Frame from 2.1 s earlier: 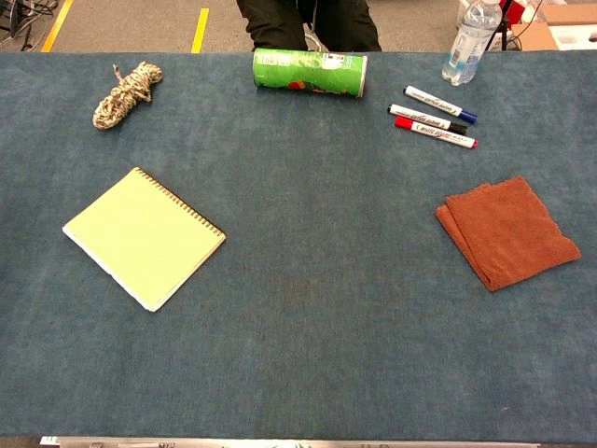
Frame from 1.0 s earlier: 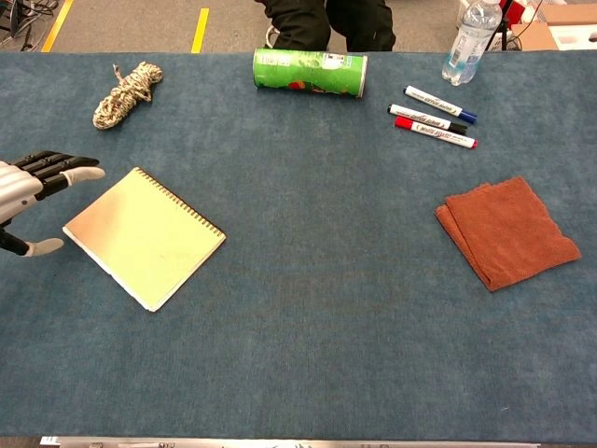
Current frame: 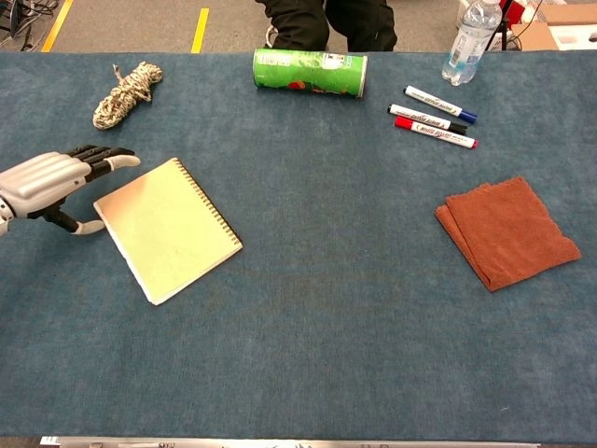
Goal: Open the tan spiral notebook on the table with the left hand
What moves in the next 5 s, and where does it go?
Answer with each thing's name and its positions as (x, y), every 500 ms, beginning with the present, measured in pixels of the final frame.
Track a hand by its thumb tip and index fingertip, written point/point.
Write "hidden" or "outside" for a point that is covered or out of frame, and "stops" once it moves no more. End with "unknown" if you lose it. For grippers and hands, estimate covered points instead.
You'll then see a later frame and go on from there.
tan spiral notebook: (167, 229) (188, 225) (188, 225) (188, 225) (188, 225) (188, 225) (173, 224) (158, 224) stops
white and black robot hand: (104, 224)/(140, 161) (122, 200)/(158, 135) (149, 223)/(188, 173) (220, 240)/(237, 205) (256, 247)/(261, 218) (260, 264)/(262, 236) (238, 268)/(241, 239) (193, 264)/(215, 230) (142, 253)/(188, 211) (96, 235)/(139, 195) (100, 247)/(141, 209)

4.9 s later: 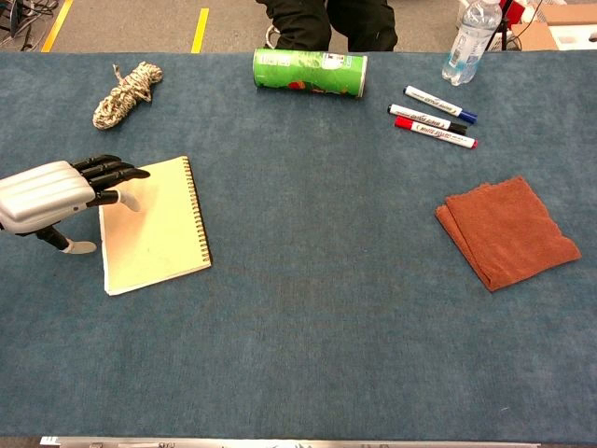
tan spiral notebook: (151, 225) (162, 222) (166, 220) (186, 216) (205, 209) (208, 209) (182, 209) (140, 207) (147, 215) (168, 222) (177, 233)
white and black robot hand: (96, 247)/(138, 210) (114, 243)/(150, 207) (121, 243)/(153, 207) (144, 237)/(166, 206) (172, 221)/(190, 197) (184, 217)/(194, 210) (144, 212)/(156, 203) (108, 206)/(123, 198) (178, 214)/(188, 212) (230, 231)/(235, 232) (262, 258)/(296, 241)

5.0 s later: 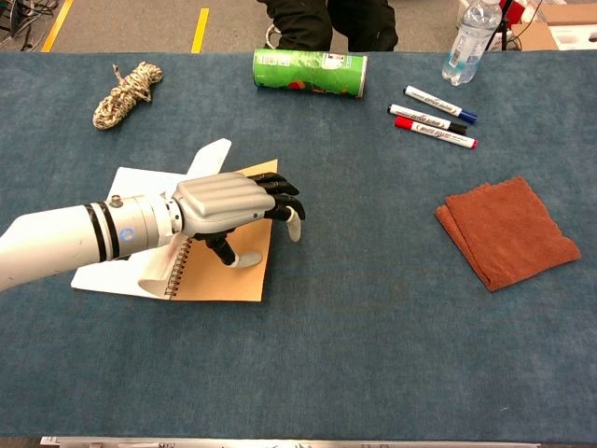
white and black robot hand: (262, 258)/(296, 241) (269, 258)/(315, 213) (286, 257)/(326, 202) (300, 265)/(340, 203) (288, 267)/(333, 199) (175, 203)/(219, 133) (147, 237)/(195, 171) (156, 270)/(208, 210) (174, 282)/(228, 223) (109, 236)/(143, 163) (32, 205)/(43, 120)

